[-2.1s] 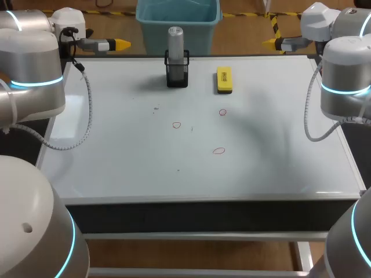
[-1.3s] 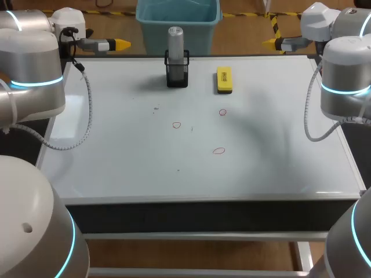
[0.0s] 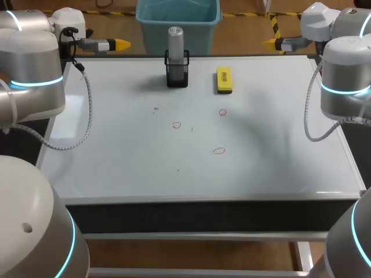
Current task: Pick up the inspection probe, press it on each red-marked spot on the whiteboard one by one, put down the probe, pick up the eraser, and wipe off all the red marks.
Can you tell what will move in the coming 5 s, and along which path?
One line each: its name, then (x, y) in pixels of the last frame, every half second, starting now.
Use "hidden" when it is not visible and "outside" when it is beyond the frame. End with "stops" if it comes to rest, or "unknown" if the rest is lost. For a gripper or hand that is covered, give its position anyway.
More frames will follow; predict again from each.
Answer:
robot's left gripper: (109, 37) (109, 37) (112, 37) (121, 41) (133, 42) (147, 40) (164, 38) (177, 44) (188, 46) (185, 43) (188, 43)

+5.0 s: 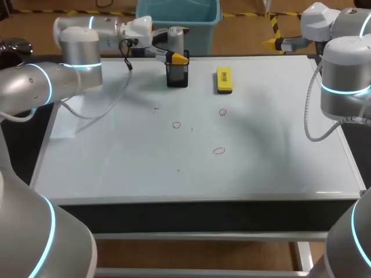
silver cylindrical probe: (176, 55) (176, 55) (176, 56) (178, 54) (176, 46) (173, 33) (168, 28) (159, 35) (148, 47) (139, 59) (130, 68)
robot's left gripper: (188, 43) (189, 42) (188, 44) (187, 42) (186, 32) (181, 18) (178, 11) (166, 18) (157, 32) (147, 45) (137, 54)

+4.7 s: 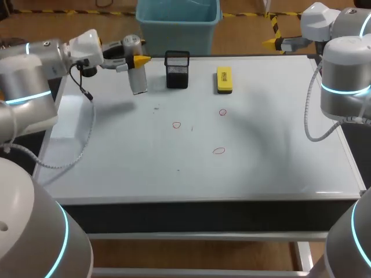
silver cylindrical probe: (136, 64) (126, 70) (125, 71) stops
robot's left gripper: (142, 49) (133, 54) (129, 55) stops
robot's right gripper: (281, 31) (281, 31) (281, 31) (270, 32) (238, 42) (229, 48) (234, 52) (231, 54) (229, 65) (230, 73) (227, 75)

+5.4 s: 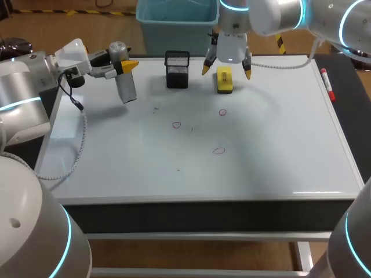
silver cylindrical probe: (123, 72) (123, 72) (123, 72) (123, 72) (123, 72) (123, 72) (123, 72) (123, 72) (127, 71) (151, 74) (164, 81)
yellow whiteboard eraser: (224, 80) (224, 80) (230, 75) (235, 70) (256, 65) (279, 67) (289, 74) (294, 76) stops
robot's left gripper: (129, 55) (129, 55) (129, 55) (129, 55) (129, 55) (129, 55) (129, 55) (129, 55) (130, 55) (157, 57) (176, 65)
robot's right gripper: (227, 77) (227, 78) (226, 79) (230, 73) (257, 61) (283, 67) (292, 73) (295, 75) stops

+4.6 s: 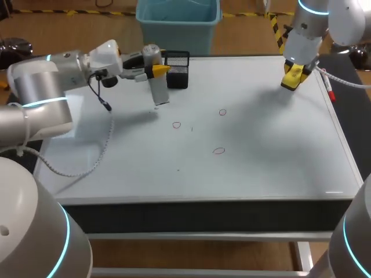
silver cylindrical probe: (157, 75) (166, 82) (171, 89) (173, 94) (173, 96) (173, 98) (173, 99) (171, 97) (154, 91) (130, 81) (117, 77)
robot's left gripper: (163, 59) (177, 66) (180, 74) (182, 78) (181, 81) (181, 83) (182, 85) (181, 83) (162, 75) (137, 64) (122, 60)

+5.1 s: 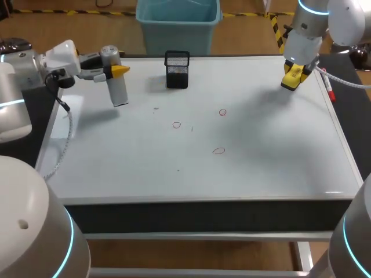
yellow whiteboard eraser: (294, 76) (287, 77) (267, 85) (231, 102) (195, 117) (174, 123) (171, 124) (177, 125) (192, 111) (207, 98) (235, 83)
robot's right gripper: (296, 76) (296, 76) (268, 84) (228, 105) (193, 120) (174, 122) (172, 123) (178, 124) (193, 118) (207, 99) (236, 83)

